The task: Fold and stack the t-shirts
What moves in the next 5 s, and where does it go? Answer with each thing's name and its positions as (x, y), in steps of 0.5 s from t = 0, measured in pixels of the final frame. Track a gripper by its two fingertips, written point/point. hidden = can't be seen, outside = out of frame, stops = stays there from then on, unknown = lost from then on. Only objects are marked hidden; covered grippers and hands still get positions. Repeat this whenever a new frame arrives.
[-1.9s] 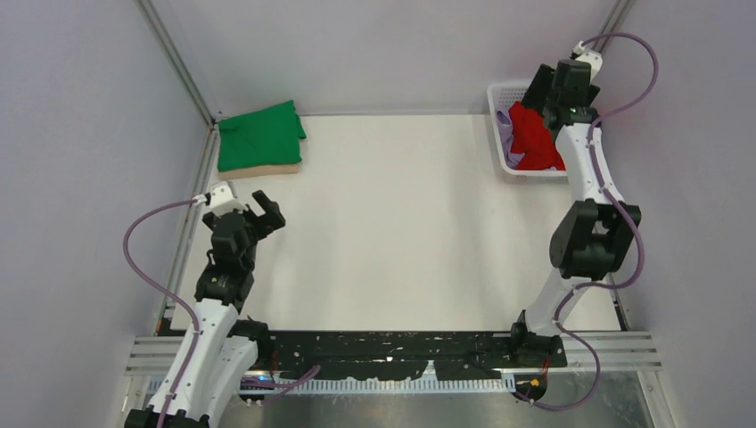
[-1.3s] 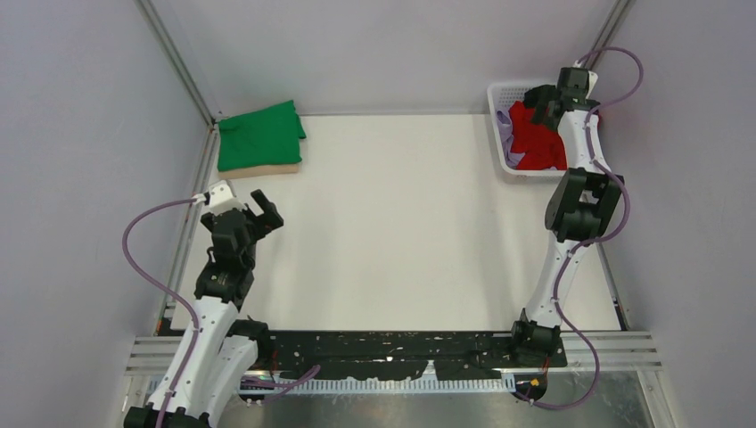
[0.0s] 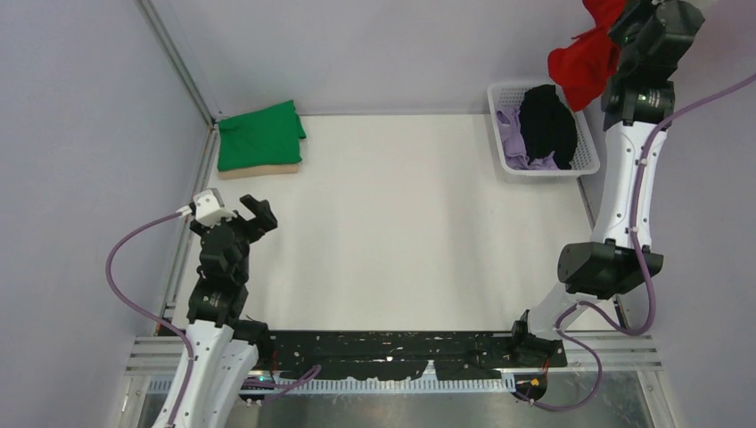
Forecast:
red t-shirt: (591, 51) (474, 78) (411, 190) (388, 203) (382, 208) (382, 208) (382, 206) (384, 195) (393, 182) (407, 216) (420, 263)
robot's left gripper: (232, 216)/(265, 200) (239, 215)/(271, 201) (250, 215)/(280, 203) (278, 226)/(306, 216) (301, 216)/(329, 205) (327, 209)/(347, 199) (344, 202)/(347, 200) (332, 183)/(332, 183) (272, 153)/(272, 152) (208, 188)/(209, 188) (201, 188)/(202, 188)
robot's right gripper: (630, 3)/(634, 5) (481, 42)/(485, 42) (407, 157)/(410, 157) (364, 174)/(397, 173) (427, 193)/(458, 197) (420, 208)/(445, 211) (408, 198)/(425, 201) (427, 191)/(428, 191) (490, 124)/(493, 124) (578, 141)/(581, 139) (585, 147)/(589, 144)

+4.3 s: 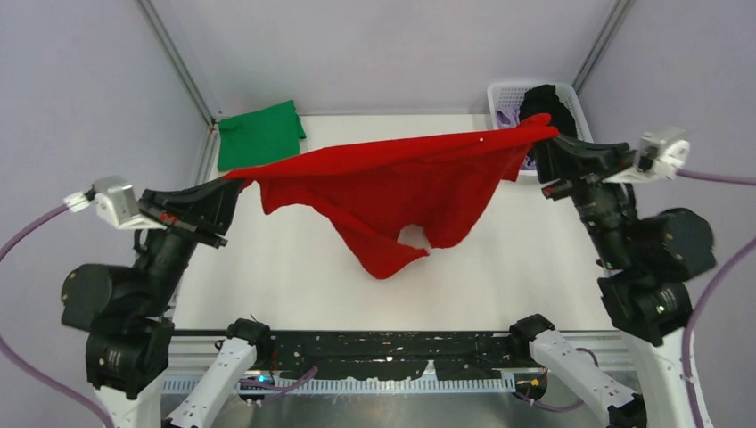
red t-shirt: (397, 189) (422, 260) (392, 223) (391, 229) (392, 235) (392, 240) (389, 236) (386, 232) (384, 229) (376, 232) (373, 234)
robot's left gripper: (238, 168)/(239, 168) (191, 214)/(191, 214) (258, 106)/(259, 105) (289, 148)/(319, 139) (320, 220)/(352, 213) (333, 262)/(359, 248) (298, 230)/(324, 213) (284, 224)/(314, 208) (334, 267)/(363, 257) (302, 256)/(327, 238) (285, 248)/(313, 232)
robot's right gripper: (535, 123)/(538, 122) (598, 163)/(601, 161) (514, 106)/(516, 105) (444, 145)/(473, 146) (435, 176)/(465, 178) (437, 210)/(466, 216) (441, 233)/(469, 240) (426, 302)/(456, 295) (430, 235)/(460, 239) (438, 261)/(466, 268) (443, 295)/(474, 297)

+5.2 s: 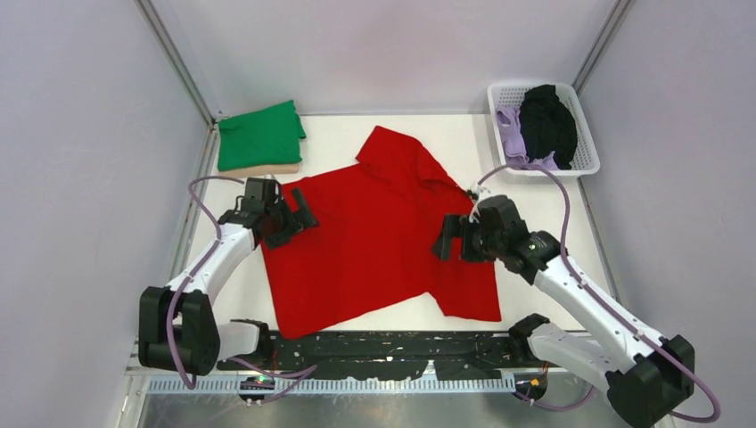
red t-shirt: (372, 235) (372, 235) (372, 235) (372, 235) (372, 235) (372, 235) (372, 235) (373, 235) (379, 237) (399, 244) (399, 240)
robot's left gripper: (290, 240)/(318, 223) (298, 244)/(325, 228) (284, 244)/(312, 227) (281, 237)/(309, 221) (282, 235)/(310, 219) (282, 238)/(310, 222) (281, 227)/(309, 211) (290, 216)/(316, 198) (306, 199)/(330, 181) (334, 183)/(358, 168) (316, 204)/(346, 193)
robot's right gripper: (432, 252)/(463, 252) (373, 171)/(400, 167) (415, 152)/(442, 153) (422, 151)/(449, 146) (388, 194)/(404, 175) (431, 174)/(453, 161) (426, 166)/(449, 153) (409, 175)/(432, 163) (435, 190)/(461, 185) (463, 226)/(494, 225) (453, 203)/(484, 203)

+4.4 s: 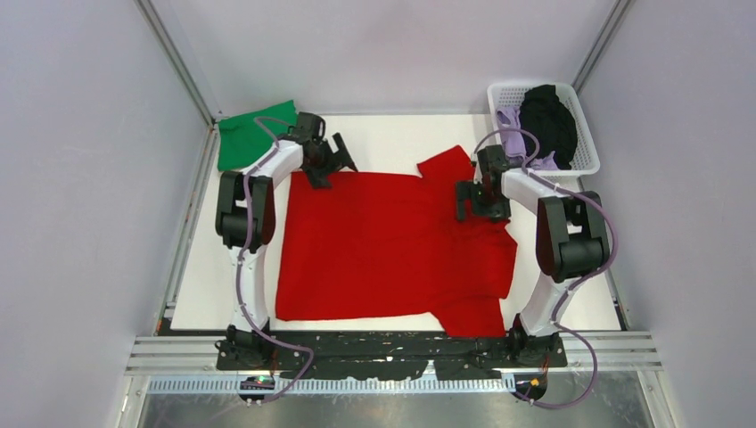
red t-shirt: (399, 245) (399, 241) (398, 237) (397, 231) (401, 224) stops
robot's left gripper: (332, 185)/(356, 169) (318, 194)/(347, 183) (315, 234)/(346, 226) (315, 207)/(344, 197) (318, 196)/(345, 185) (294, 212)/(325, 199) (267, 282)/(290, 265) (271, 273)/(283, 260) (278, 268)/(283, 262) (277, 274)/(277, 273) (275, 282)/(276, 282)
robot's right gripper: (460, 222)/(490, 221) (457, 201)/(489, 201) (443, 217)/(473, 220) (438, 184)/(465, 193) (440, 161)/(466, 171) (447, 158)/(480, 160) (475, 189)/(508, 199) (474, 196)/(507, 204) (475, 197)/(508, 205) (470, 214)/(505, 220) (448, 310)/(477, 302)

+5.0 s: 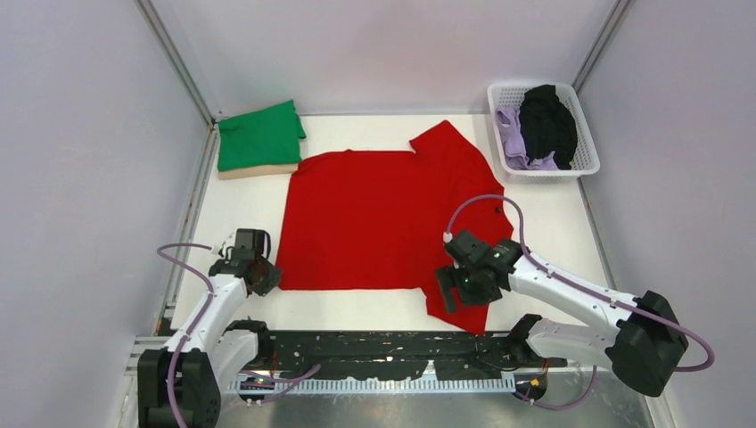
red t-shirt: (403, 221) (402, 223) (401, 225) (400, 225) (397, 216) (398, 206) (398, 205) (398, 205) (398, 205) (398, 205) (400, 211)
robot's left gripper: (275, 282)/(276, 282) (276, 283)/(276, 282) (275, 288)/(275, 288) (279, 293)/(279, 292) (282, 258)/(283, 257) (280, 234)/(280, 234) (267, 227)/(286, 205) (278, 221)/(302, 198) (293, 242)/(318, 222) (292, 237)/(317, 217) (302, 236)/(326, 217)
robot's right gripper: (448, 311)/(477, 303) (455, 324)/(470, 320) (465, 321)/(467, 321) (463, 316)/(464, 316) (454, 261)/(455, 261) (451, 224)/(453, 224) (449, 180)/(466, 181) (434, 200)/(464, 201) (414, 206)/(442, 206) (419, 179)/(447, 180) (432, 234)/(461, 236)

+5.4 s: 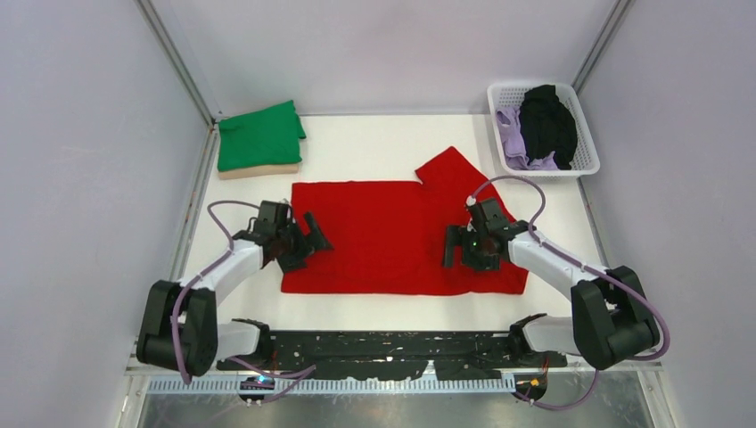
red t-shirt: (406, 233) (408, 249) (409, 262) (409, 262) (409, 262) (409, 262) (409, 262) (421, 260) (425, 260) (429, 260) (432, 260)
robot's left gripper: (306, 265)/(332, 248) (305, 287)/(331, 270) (302, 300)/(328, 282) (286, 239)/(314, 220) (279, 213)/(302, 199) (281, 219)/(303, 206) (288, 218)/(309, 204) (293, 215)/(311, 201) (305, 211)/(319, 200) (311, 212)/(320, 205) (316, 211)/(317, 211)
robot's right gripper: (443, 266)/(473, 269) (445, 296)/(477, 296) (453, 302)/(487, 302) (444, 250)/(476, 251) (447, 241)/(479, 244) (445, 240)/(476, 243) (453, 246)/(482, 256) (468, 238)/(495, 253) (479, 239)/(505, 256) stops

